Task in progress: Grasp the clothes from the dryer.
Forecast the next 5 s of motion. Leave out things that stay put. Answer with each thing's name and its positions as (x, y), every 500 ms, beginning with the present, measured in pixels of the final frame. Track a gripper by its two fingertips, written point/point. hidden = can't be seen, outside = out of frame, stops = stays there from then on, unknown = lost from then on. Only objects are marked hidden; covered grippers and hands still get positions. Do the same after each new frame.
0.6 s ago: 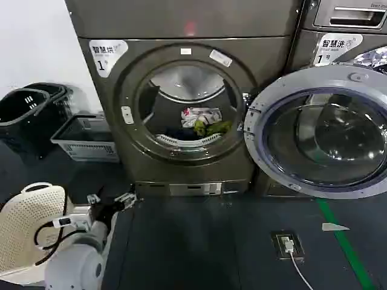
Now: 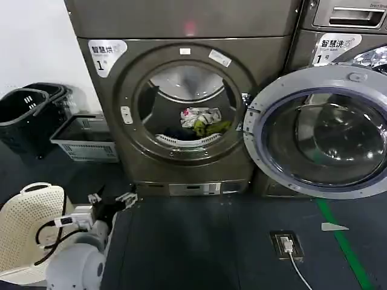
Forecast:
dark navy garment: (180, 134) (170, 134) (159, 135) (155, 136) (155, 139) (154, 146) (151, 155) (149, 164) (148, 175) (146, 188) (146, 198)
robot's left gripper: (114, 185)/(137, 185) (114, 184)/(137, 184) (116, 185)/(139, 185) (117, 184)/(140, 184) (123, 184)/(146, 185) (122, 183)/(144, 184) (124, 183)/(146, 182) (125, 182)/(147, 182) (126, 183)/(148, 183) (126, 183)/(148, 184) (124, 177)/(146, 178)

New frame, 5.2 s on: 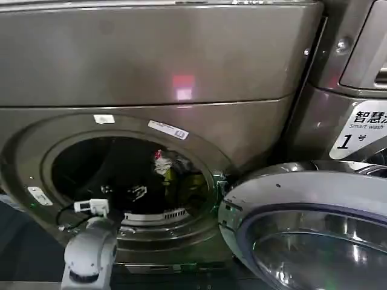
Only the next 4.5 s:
dark navy garment: (146, 200) (146, 200) (145, 200) (145, 200) (145, 200) (146, 200) (148, 198) (151, 189) (152, 181) (150, 179)
robot's left gripper: (126, 171)/(147, 175) (141, 158)/(151, 175) (153, 154)/(153, 173) (154, 166)/(152, 184) (156, 183)/(154, 201) (158, 198)/(158, 198) (162, 203)/(162, 203) (170, 169)/(170, 169) (156, 131)/(156, 131) (148, 128)/(148, 128)

